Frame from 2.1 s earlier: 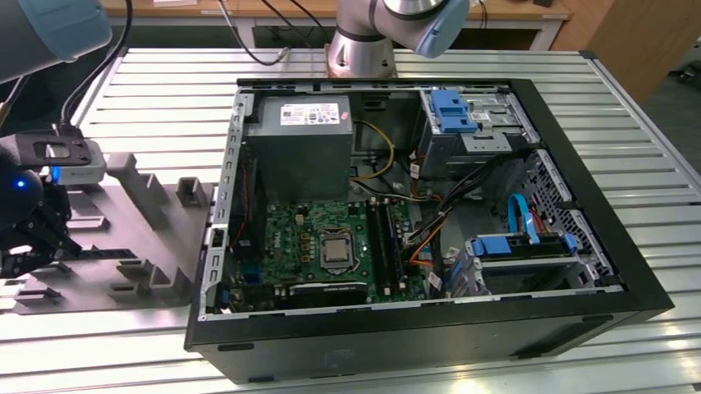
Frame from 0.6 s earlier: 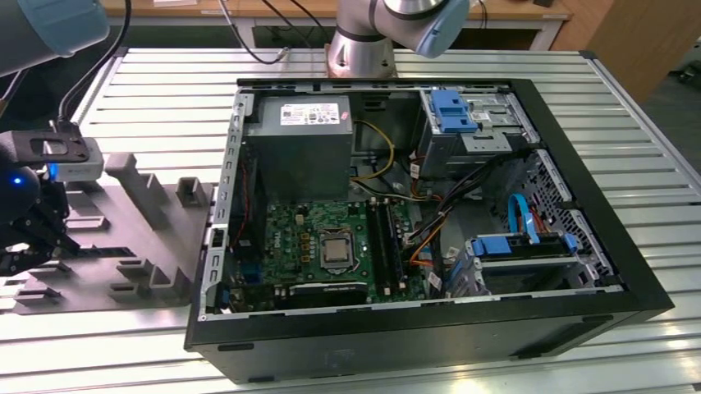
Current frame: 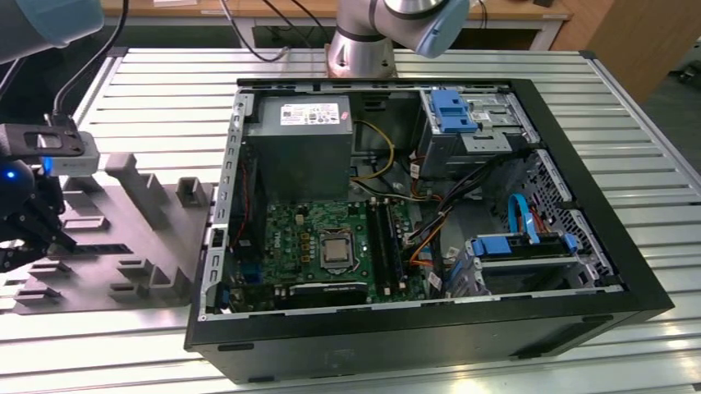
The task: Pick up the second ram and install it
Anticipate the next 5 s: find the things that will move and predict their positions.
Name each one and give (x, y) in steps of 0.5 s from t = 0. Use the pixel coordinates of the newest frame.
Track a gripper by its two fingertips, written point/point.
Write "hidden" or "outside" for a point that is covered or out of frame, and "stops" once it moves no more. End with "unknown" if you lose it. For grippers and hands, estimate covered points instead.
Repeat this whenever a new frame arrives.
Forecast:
blue RAM stick: (77, 251) (70, 245) (63, 238) (54, 230) (44, 221) (35, 212) (26, 203) (17, 194) (10, 186) (3, 177) (0, 172)
gripper: (74, 258)/(74, 259) (67, 253)/(66, 254) (58, 246)/(57, 247) (48, 238)/(47, 239) (38, 230)/(38, 231) (28, 222)/(27, 223) (17, 213)/(17, 215) (6, 204)/(5, 206) outside outside outside

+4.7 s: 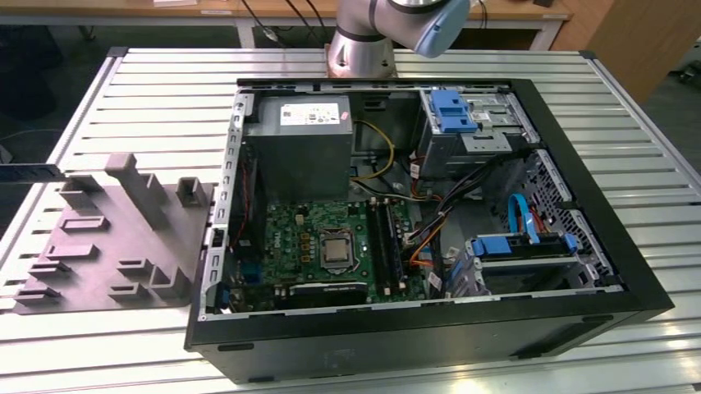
blue RAM stick: (0, 174) (0, 170) (0, 167) (0, 167) (5, 167) (18, 166) (40, 166) (63, 165) (85, 165) (108, 164) (133, 163)
gripper: outside outside outside outside outside (10, 176)/(9, 177) (32, 175)/(31, 176) (54, 174)/(53, 175) (78, 173)/(78, 174) (103, 171)/(103, 173) (128, 170)/(128, 171)

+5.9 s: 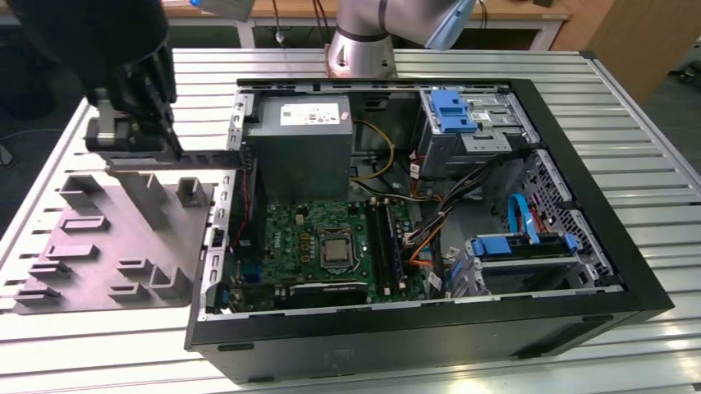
blue RAM stick: (177, 161) (199, 160) (221, 160) (246, 159) (271, 158) (296, 157) (318, 156) (342, 156) (358, 158) (369, 159) (369, 163)
gripper: (173, 168)/(172, 169) (197, 167)/(197, 168) (222, 166)/(221, 167) (246, 165)/(245, 166) (269, 164)/(269, 165) (293, 163)/(293, 164) (316, 162)/(316, 163) (339, 161)/(339, 163) (361, 162)/(361, 164) (367, 163)/(367, 164) (367, 166)/(367, 167)

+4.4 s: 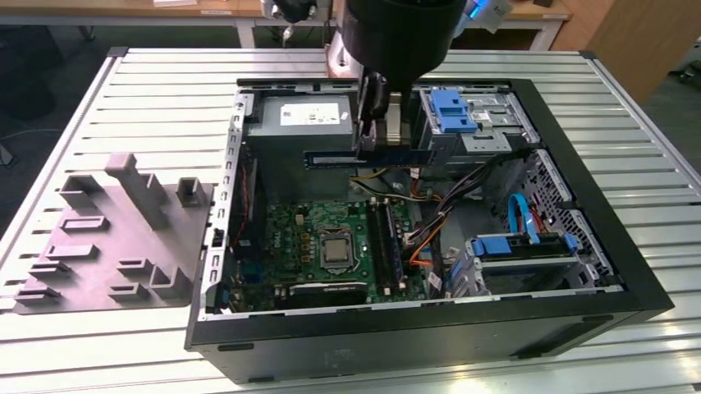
blue RAM stick: (369, 159) (369, 163) (368, 167) (368, 172) (368, 176) (367, 179) (366, 182) (366, 186) (365, 189) stops
gripper: (367, 163)/(367, 164) (367, 165)/(367, 166) (367, 171)/(367, 172) (366, 176)/(366, 177) (366, 179)/(366, 180) (366, 182)/(366, 183) (365, 186)/(366, 187) (365, 189)/(365, 190) (365, 194)/(365, 195) stops

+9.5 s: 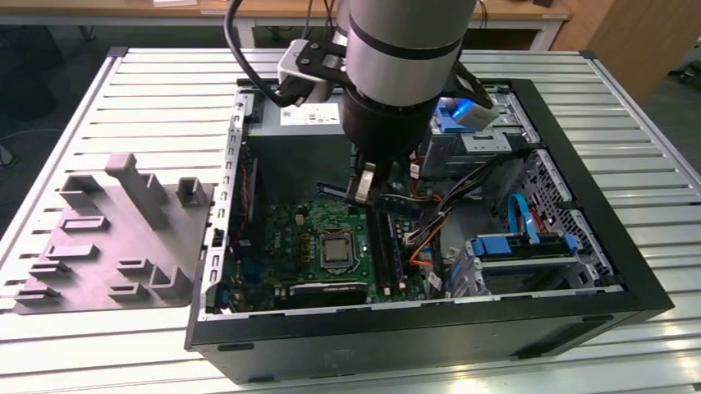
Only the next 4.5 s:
gripper: (370, 204)/(369, 205) (371, 204)/(371, 205) (373, 204)/(372, 205) (374, 204)/(374, 205) (376, 205)/(375, 206) (378, 205)/(377, 206) (379, 206)/(378, 207) stops

